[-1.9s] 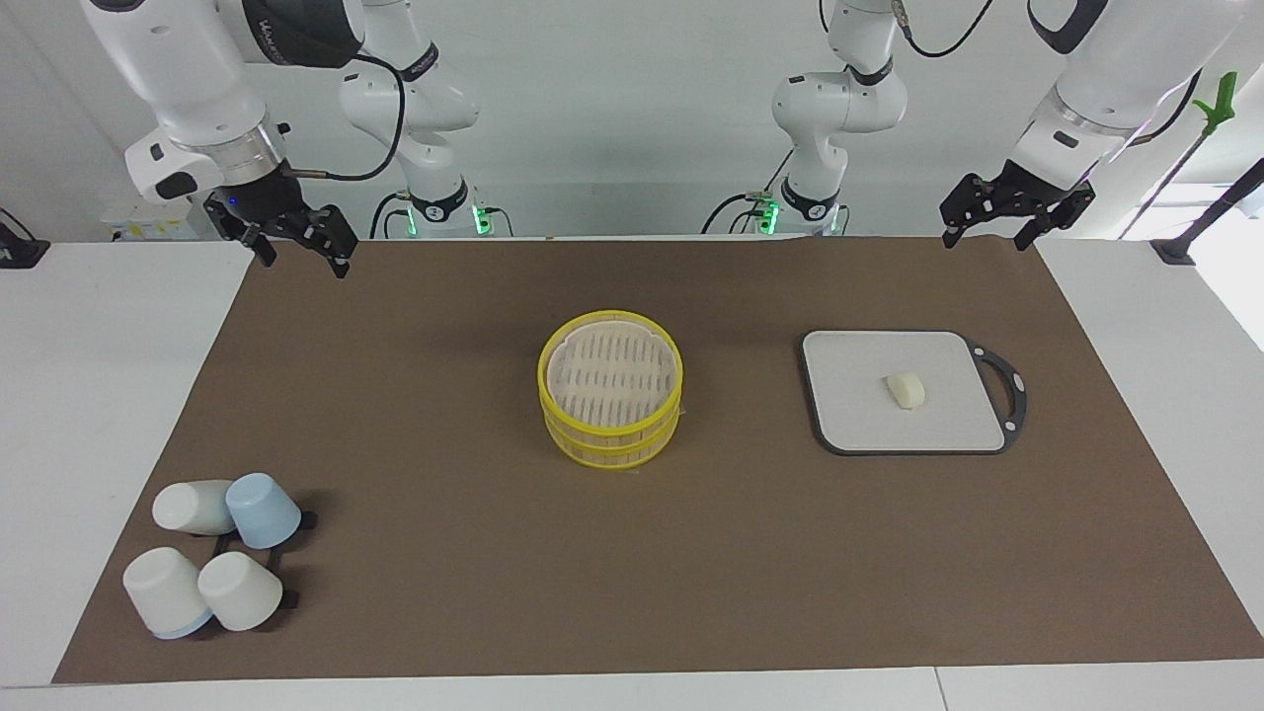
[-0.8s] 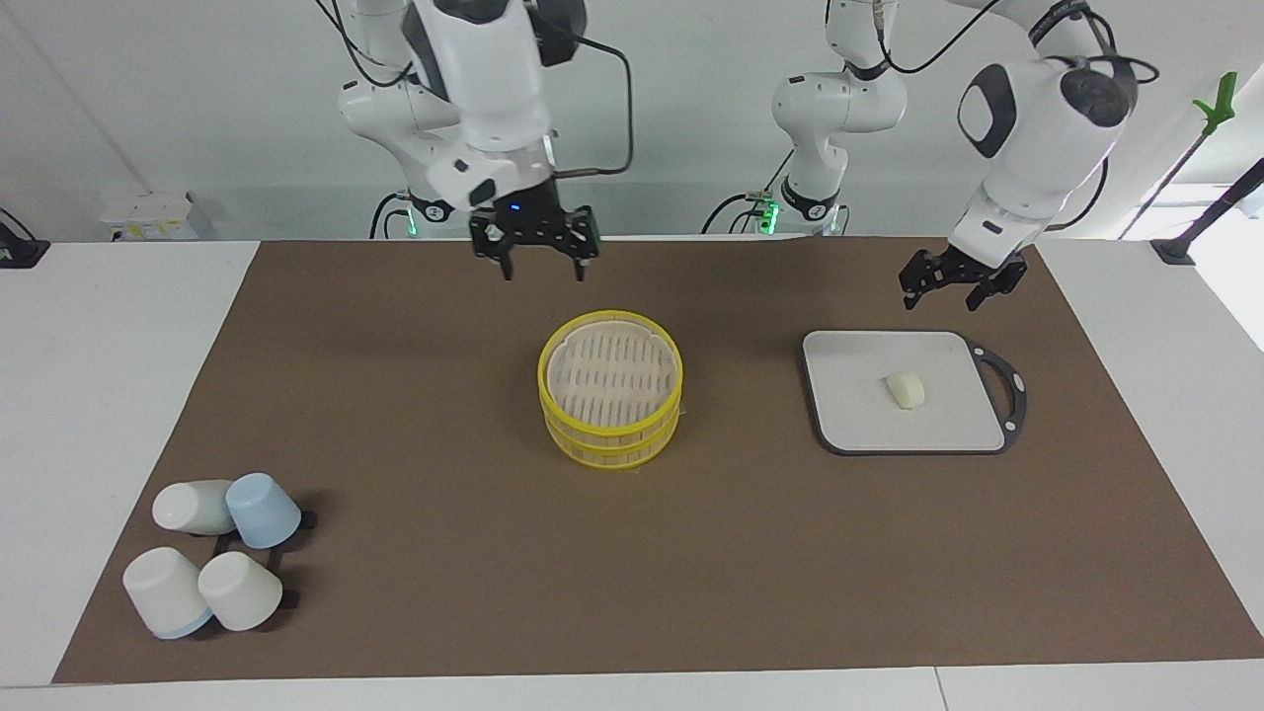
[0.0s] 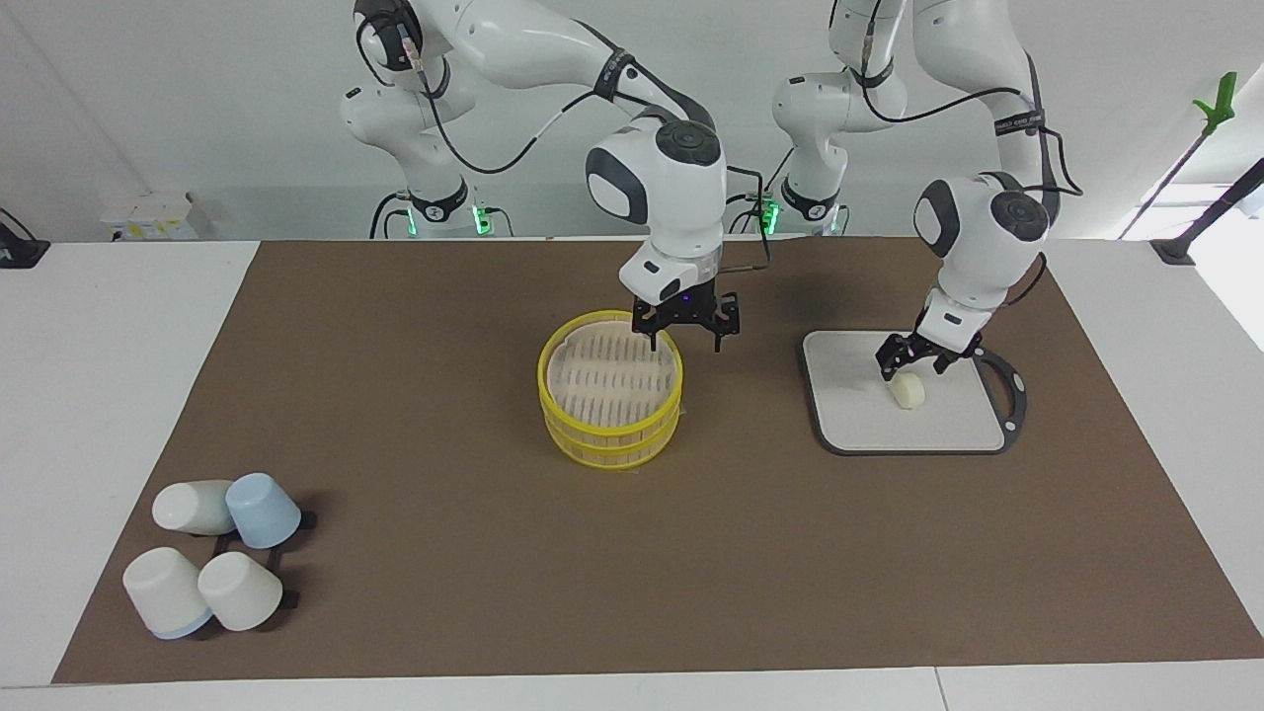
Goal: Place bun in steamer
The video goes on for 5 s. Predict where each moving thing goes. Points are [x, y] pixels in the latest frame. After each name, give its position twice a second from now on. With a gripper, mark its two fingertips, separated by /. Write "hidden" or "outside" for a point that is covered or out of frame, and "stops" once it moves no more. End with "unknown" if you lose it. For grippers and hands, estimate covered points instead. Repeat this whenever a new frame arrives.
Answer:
yellow-rimmed steamer lid: [610, 375] [610, 375] [606, 375] [409, 350] [321, 347] [304, 352] [310, 355] [388, 362] [557, 361] [596, 370] [607, 379]
small white bun: [905, 389] [909, 391] [912, 391] [778, 384] [672, 383] [622, 392] [620, 401] [620, 401] [620, 401] hidden hidden
robot's left gripper: [884, 394]/[931, 385] [884, 400]/[919, 392] [902, 393]/[922, 389] [781, 396]/[801, 388] [613, 380]/[633, 376] [608, 409]/[629, 404] [594, 406]/[644, 395] [750, 359]/[800, 339] [953, 301]/[1014, 286] [976, 267]/[1044, 261] [956, 257]/[1020, 256]
robot's right gripper: [655, 355]/[710, 356] [666, 361]/[688, 361] [653, 359]/[658, 359] [469, 333]/[475, 332] [389, 338]/[395, 337] [394, 337]/[400, 336] [394, 337]/[400, 337] [445, 359]/[451, 358] [647, 348]/[652, 348] [663, 371]/[668, 371] [669, 379]/[674, 379]

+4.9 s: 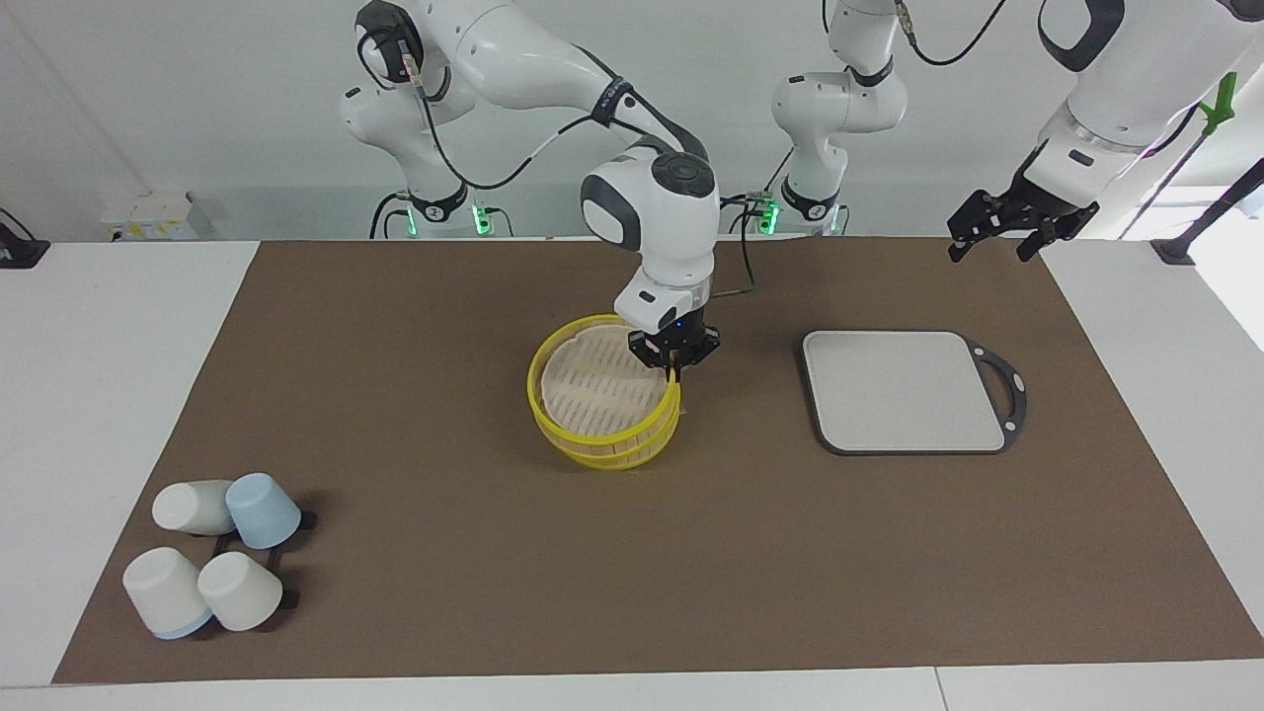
robot's right gripper: [669, 380]/[674, 380] [686, 367]/[691, 367] [683, 369]/[688, 369] [677, 372]/[682, 371] [677, 379]/[682, 379] [661, 383]/[700, 381] [543, 358]/[609, 365] [351, 261]/[422, 272] [308, 268]/[377, 275] [278, 276]/[345, 284] [279, 276]/[346, 284]

